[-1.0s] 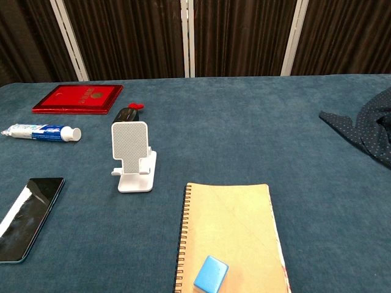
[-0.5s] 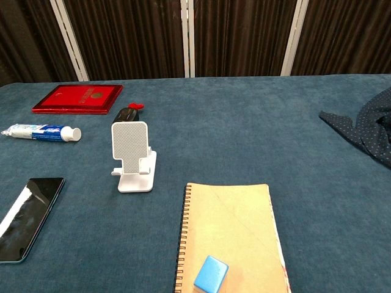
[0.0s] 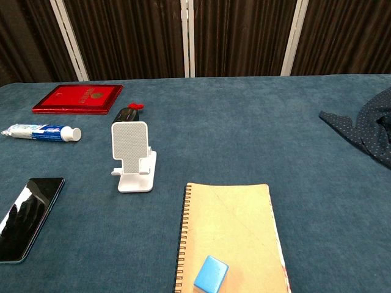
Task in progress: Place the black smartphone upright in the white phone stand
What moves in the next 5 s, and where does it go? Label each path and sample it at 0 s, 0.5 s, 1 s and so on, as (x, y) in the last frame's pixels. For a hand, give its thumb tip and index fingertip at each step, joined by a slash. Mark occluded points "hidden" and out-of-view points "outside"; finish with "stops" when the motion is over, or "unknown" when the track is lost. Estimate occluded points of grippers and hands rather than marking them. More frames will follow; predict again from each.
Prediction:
black smartphone: (26, 217) (26, 217) (43, 210) (67, 198) (76, 197) (76, 197) (76, 197) (76, 197) (70, 202) (57, 185) (75, 114)
five-fingered robot hand: outside (0, 241)/(38, 166) (13, 234)/(59, 161) (46, 219)/(84, 150) (56, 210)/(93, 143) (44, 211)/(100, 157) (49, 220)/(103, 176) (52, 222)/(102, 180) (54, 219)/(89, 188) (41, 200)/(77, 166) (56, 124)/(99, 99)

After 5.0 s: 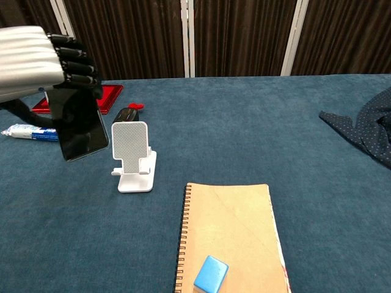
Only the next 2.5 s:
black smartphone: (75, 114) (117, 107) (127, 121) (126, 129) stops
five-fingered robot hand: (56, 124)/(99, 99) (95, 114)/(142, 107) (106, 125)/(151, 123) (105, 131)/(150, 130) (100, 134)/(166, 131) (96, 123)/(172, 112)

